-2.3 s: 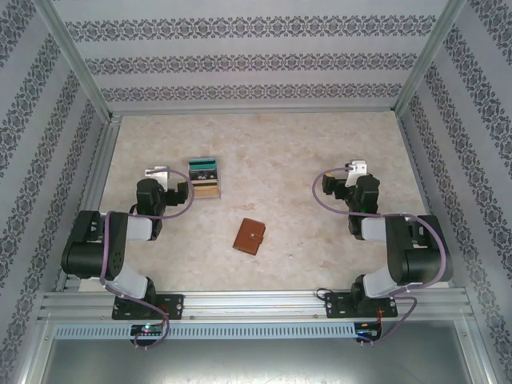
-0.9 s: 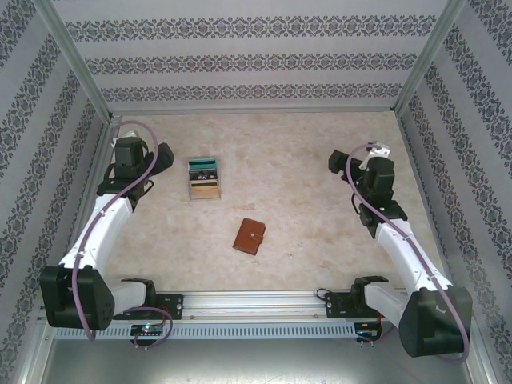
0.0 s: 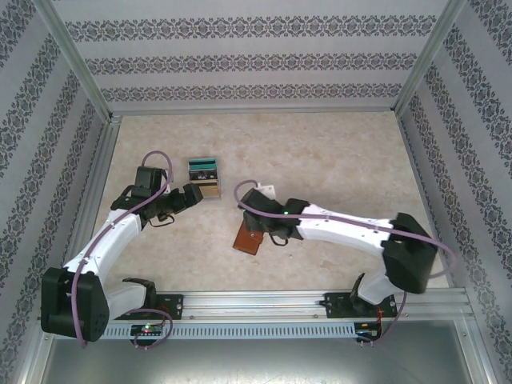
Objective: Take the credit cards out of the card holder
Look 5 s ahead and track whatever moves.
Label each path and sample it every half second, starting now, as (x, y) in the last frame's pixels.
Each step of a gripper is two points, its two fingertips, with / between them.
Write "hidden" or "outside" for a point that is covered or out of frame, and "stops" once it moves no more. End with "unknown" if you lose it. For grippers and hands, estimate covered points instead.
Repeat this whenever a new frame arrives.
brown leather card holder: (250, 236) (249, 238) (248, 239) (248, 239) (247, 236) (245, 234) (246, 232) (249, 231) (251, 230) (255, 230) (258, 230)
robot's left gripper: (177, 208)/(200, 196) (178, 208)/(200, 196) (178, 208)/(200, 196) (178, 207)/(200, 196) (179, 208)/(201, 196) (213, 217)/(215, 216) (233, 227)/(233, 227) (240, 230)/(241, 230) (213, 215)/(229, 207) (209, 219)/(224, 212) (222, 219)/(234, 213)
robot's right gripper: (252, 218)/(268, 216) (248, 233)/(259, 231) (245, 237)/(258, 235) (245, 239)/(256, 237) (252, 238)/(253, 238) (252, 232)/(253, 232) (249, 231)/(250, 231) (253, 228)/(253, 228) (253, 216)/(253, 216) (268, 216)/(268, 216) (279, 226)/(286, 225)

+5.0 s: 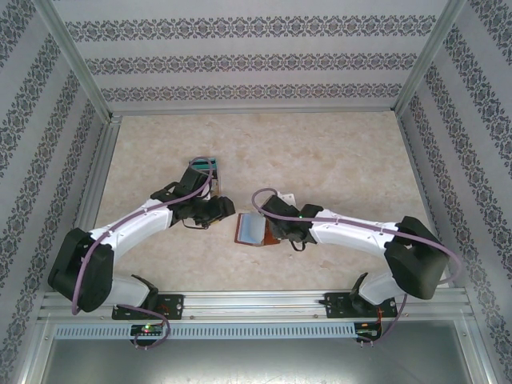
robot's left gripper: (222, 218)/(234, 213) (235, 227)/(245, 223) (240, 230)/(250, 227) (237, 226)/(246, 223) (243, 230)/(252, 227) (250, 228)/(263, 223) (250, 228)/(263, 223) (244, 224)/(257, 220) (232, 220)/(241, 218) (232, 226)/(236, 224) (234, 231)/(237, 230)
robot's right gripper: (279, 226)/(286, 225) (281, 231)/(284, 231) (279, 231)/(282, 231) (282, 232)/(284, 232) (282, 233)/(284, 232) (281, 233)/(286, 232) (282, 227)/(295, 227) (276, 228)/(280, 228) (263, 223)/(273, 223) (251, 221)/(258, 222) (253, 233)/(259, 235)

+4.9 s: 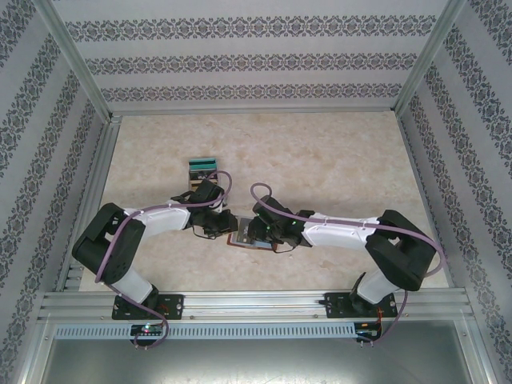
black VIP card: (246, 231) (248, 231) (252, 231) (267, 232) (275, 221) (269, 209) (259, 200) (249, 192) (240, 186) (231, 180) hidden
robot's left gripper: (233, 231)/(237, 230) (236, 232)/(238, 231) (237, 231)/(237, 231) (236, 230)/(236, 230) (234, 210)/(244, 206) (236, 206)/(244, 200) (244, 193)/(247, 188) (245, 191)/(247, 188) (246, 189)/(246, 189) (233, 178)/(233, 178) (210, 174)/(210, 174)
robot's right gripper: (251, 231)/(258, 233) (253, 234)/(258, 235) (259, 234)/(259, 234) (275, 236)/(276, 236) (282, 222)/(282, 222) (276, 215)/(277, 215) (264, 199)/(264, 199) (259, 197)/(260, 197) (257, 195)/(262, 199) (266, 194)/(282, 203) (272, 191)/(292, 195)

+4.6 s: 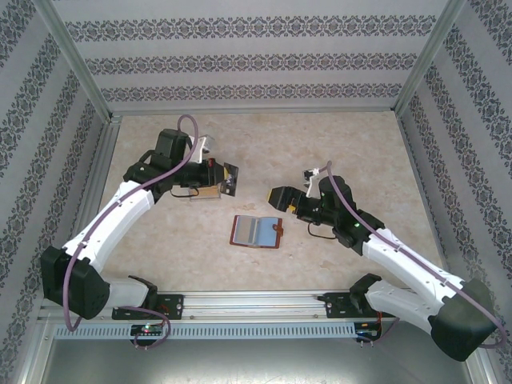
black VIP card: (230, 179) hidden hidden hidden hidden hidden hidden (203, 174) hidden (203, 174) (203, 174)
robot's left gripper: (226, 175)/(227, 175) (207, 174)/(208, 174) (205, 174)/(205, 174) (209, 176)/(209, 177) (207, 177)/(207, 178) (205, 175)/(205, 180) (201, 164)/(203, 169) (198, 156)/(202, 162) (189, 154)/(209, 157) (212, 211)/(226, 205) (236, 224)/(244, 220)
robot's right gripper: (268, 196)/(285, 204) (273, 191)/(294, 194) (280, 187)/(301, 190) (280, 187)/(301, 190) (279, 187)/(301, 191) (279, 187)/(300, 191) (278, 188)/(299, 191) (276, 190)/(297, 193) (265, 220)/(280, 220) (274, 238)/(287, 239) (277, 241)/(286, 241)

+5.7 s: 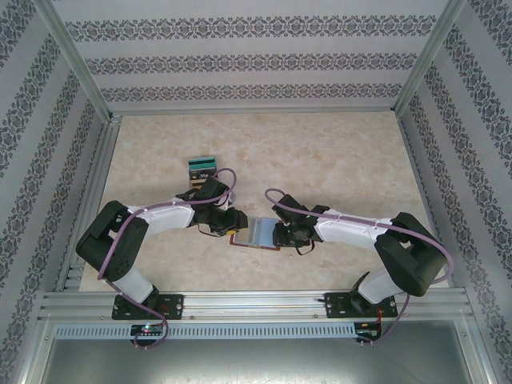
robot's left gripper: (238, 230)/(247, 227) (241, 231)/(250, 228) (247, 231)/(257, 227) (259, 226)/(269, 223) (264, 227)/(273, 223) (269, 229)/(278, 226) (241, 216)/(244, 215) (238, 228)/(238, 227) stops
robot's right gripper: (278, 241)/(286, 241) (278, 241)/(286, 241) (277, 240)/(286, 241) (276, 240)/(287, 241) (288, 231)/(300, 233) (289, 228)/(300, 231) (269, 222)/(277, 224) (256, 229)/(262, 230) (254, 232)/(259, 233) (255, 232)/(256, 232) (261, 230)/(261, 231)

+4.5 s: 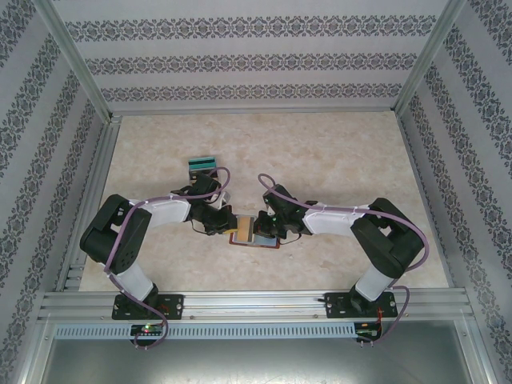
gold card with black stripe: (246, 230) (249, 230) (250, 230) (250, 230) (251, 230) (262, 228) (269, 221) (266, 208) (260, 196) (256, 193) (254, 192)
robot's left gripper: (237, 230)/(238, 229) (237, 230)/(237, 230) (237, 230)/(237, 230) (237, 230)/(237, 230) (237, 230)/(237, 230) (237, 230)/(237, 230) (232, 229)/(240, 226) (238, 203)/(245, 197) (244, 195)/(248, 188) (248, 195)/(250, 190) (249, 191)/(249, 191)
robot's right gripper: (255, 232)/(255, 232) (261, 230)/(261, 231) (258, 229)/(263, 231) (255, 230)/(259, 231) (259, 231)/(260, 231) (269, 232)/(270, 232) (277, 223)/(277, 223) (273, 212)/(273, 212) (268, 198)/(268, 198) (264, 195)/(264, 195) (260, 193)/(267, 202)

